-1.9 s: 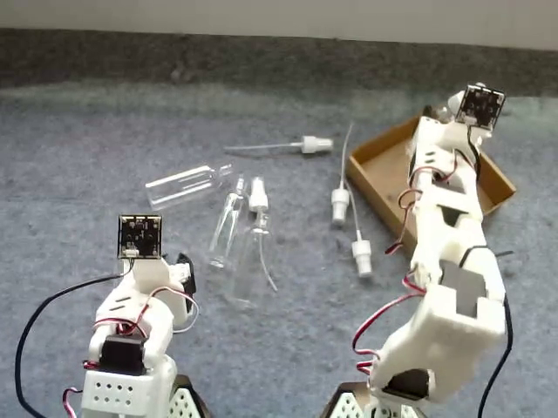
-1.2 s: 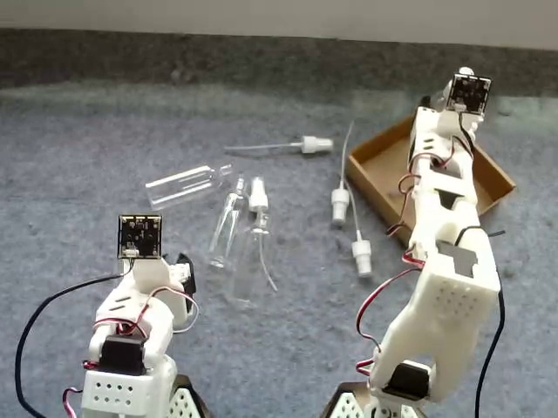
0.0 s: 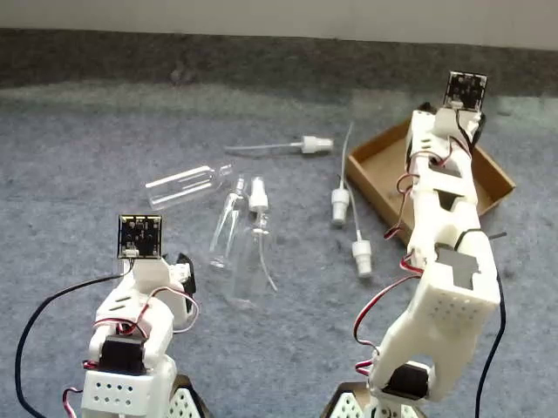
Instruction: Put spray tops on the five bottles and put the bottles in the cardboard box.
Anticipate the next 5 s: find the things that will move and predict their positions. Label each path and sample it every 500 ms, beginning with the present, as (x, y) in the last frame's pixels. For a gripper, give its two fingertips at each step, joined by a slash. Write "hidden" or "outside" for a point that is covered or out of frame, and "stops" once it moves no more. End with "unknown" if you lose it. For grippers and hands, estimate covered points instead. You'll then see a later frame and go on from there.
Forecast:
left gripper: (167, 256)/(181, 254) (167, 256)/(181, 254) (167, 256)/(181, 254) (167, 256)/(181, 254) (165, 255)/(179, 253) (159, 253)/(173, 250) (159, 253)/(173, 250) (159, 253)/(173, 250) (154, 251)/(169, 249) stops
right gripper: (426, 103)/(484, 115) (423, 107)/(481, 118) (423, 110)/(481, 119) (432, 102)/(492, 105) (438, 85)/(499, 90) (383, 118)/(442, 116) (308, 198)/(363, 182) (260, 257)/(305, 236) (234, 266)/(283, 253) (237, 268)/(283, 258) (245, 270)/(287, 262)

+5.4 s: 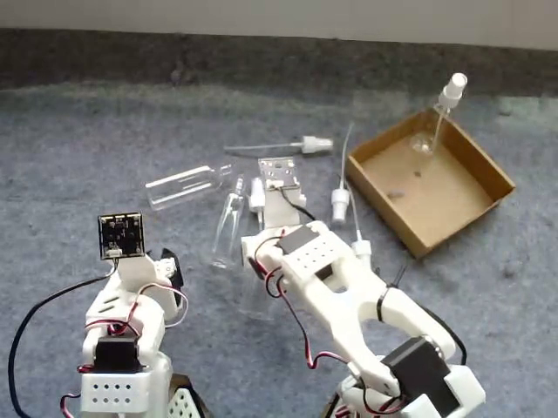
clear plastic bottle: (260, 276) (295, 272) (323, 268) (319, 266) (317, 265) (319, 264) (322, 265) (323, 267) (323, 270) (323, 273) (323, 276)
right gripper: (251, 273)/(290, 266) (281, 268)/(322, 256) (304, 263)/(347, 248) (299, 261)/(341, 245) (297, 261)/(340, 244) (300, 259)/(342, 243) (303, 260)/(344, 244) (303, 262)/(344, 247) (302, 262)/(343, 248) (302, 265)/(340, 252) (302, 268)/(338, 255)

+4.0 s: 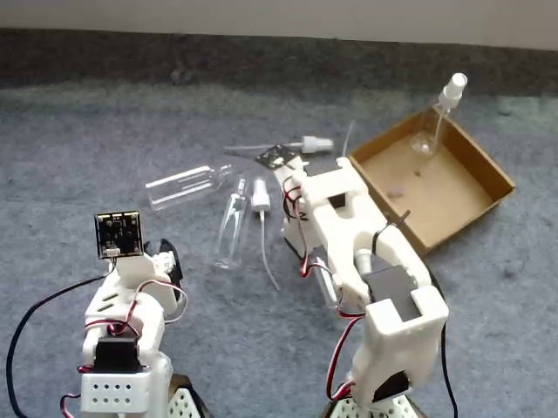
clear plastic bottle: (323, 270) (323, 273) (323, 276) (323, 278) hidden hidden hidden (333, 252) (330, 244) (331, 234) (334, 228)
left gripper: (149, 241)/(163, 239) (149, 241)/(163, 239) (149, 241)/(163, 239) (149, 241)/(163, 239) (149, 241)/(163, 239) (149, 241)/(163, 239) (151, 239)/(165, 237) (160, 225)/(174, 224) (181, 212)/(195, 212) (222, 203)/(237, 207) (234, 197)/(250, 200)
right gripper: (302, 262)/(343, 248) (302, 265)/(340, 252) (302, 268)/(338, 255) (303, 269)/(337, 256) (309, 261)/(346, 246) (315, 253)/(354, 237) (314, 233)/(356, 222) (312, 225)/(355, 215) (313, 219)/(355, 210) (312, 212)/(356, 202) (316, 208)/(361, 198)

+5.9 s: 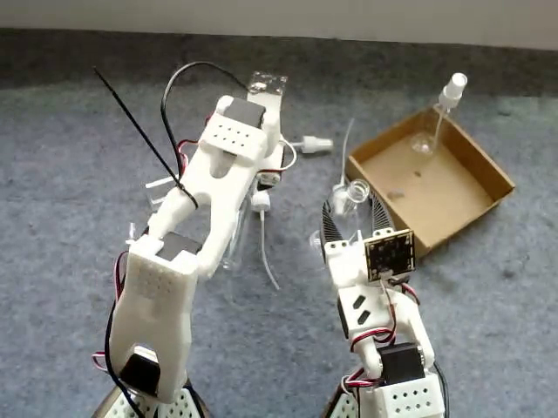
clear plastic bottle: (341, 220) (341, 220) (341, 220) (341, 220) (341, 220) (335, 222) (324, 226) (314, 229) (310, 231) stops
white spray top with tube: (263, 219) (263, 219) (262, 215) (262, 193) (261, 170) (246, 179) (223, 208) (199, 237) (194, 228) (203, 193) (192, 146)
left gripper: (243, 186)/(262, 189) (243, 192)/(278, 197) (244, 191)/(290, 197) (246, 163)/(284, 168) (248, 136)/(278, 139) (234, 143)/(263, 147) (210, 175)/(243, 179) (187, 206)/(222, 212) (183, 196)/(219, 203) (193, 159)/(228, 166) (162, 125)/(208, 127)
right gripper: (326, 200)/(372, 192) (326, 200)/(372, 192) (326, 200)/(372, 192) (326, 201)/(372, 192) (327, 201)/(372, 192) (318, 205)/(362, 193) (304, 211)/(344, 193) (290, 217)/(327, 193) (284, 220)/(320, 194) stops

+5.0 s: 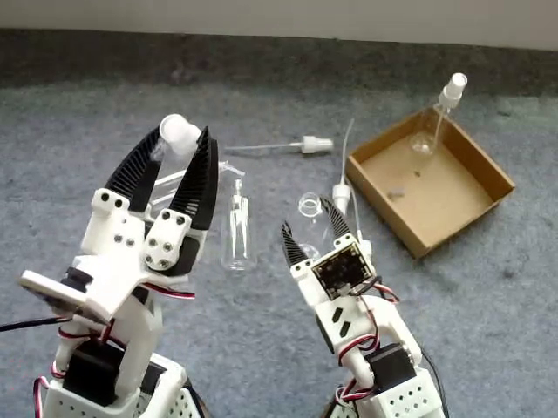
clear plastic bottle: (310, 232) (282, 250) (282, 251) (282, 253) (282, 253) (283, 253) (283, 253) (284, 252) (286, 251) (290, 247) (288, 246)
white spray top with tube: (192, 146) (235, 164) (249, 183) (255, 191) (265, 206) (271, 213) (273, 220) (274, 220) (276, 216) stops
left gripper: (162, 125)/(208, 127) (209, 144)/(255, 152) (226, 158)/(269, 169) (237, 166)/(275, 178) (253, 183)/(285, 195) (259, 192)/(290, 201) (261, 200)/(290, 208) (261, 200)/(291, 208) (260, 195)/(291, 203) stops
right gripper: (284, 221)/(321, 197) (260, 248)/(290, 219) (260, 251)/(289, 219) (261, 253)/(289, 221) (261, 252)/(289, 221) (262, 252)/(290, 220) (262, 252)/(290, 220) (262, 251)/(291, 220) (264, 250)/(293, 220) (268, 245)/(297, 215) (267, 248)/(295, 214)

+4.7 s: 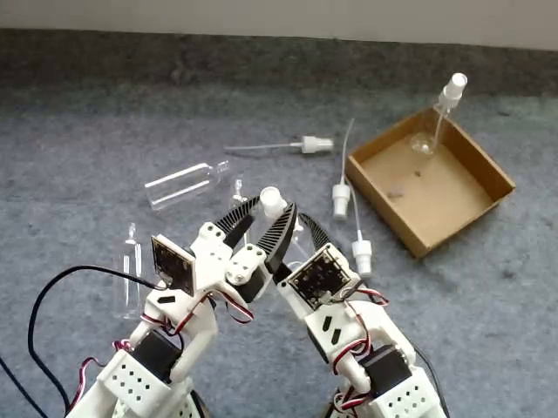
clear plastic bottle: (292, 245) (286, 247) (284, 247) (284, 249) (284, 249) (284, 250) (297, 241) (306, 235) (314, 231) stops
white spray top with tube: (281, 217) (276, 218) (274, 218) (276, 222) (276, 224) (276, 224) (296, 216) (305, 210) (311, 207) stops
left gripper: (262, 195)/(295, 203) (262, 197)/(291, 205) (261, 198)/(289, 206) (263, 203)/(291, 212) (263, 204)/(291, 212) (263, 204)/(292, 213) (265, 210)/(308, 226) (244, 207)/(289, 221) (210, 198)/(245, 205) (183, 220)/(203, 221) (171, 256)/(186, 256)
right gripper: (270, 242)/(299, 212) (265, 253)/(293, 215) (263, 253)/(290, 217) (265, 250)/(293, 216) (265, 249)/(293, 217) (264, 248)/(293, 217) (275, 234)/(309, 207) (282, 225)/(318, 200) (288, 221)/(325, 196) (289, 224)/(325, 199) (289, 226)/(325, 201)

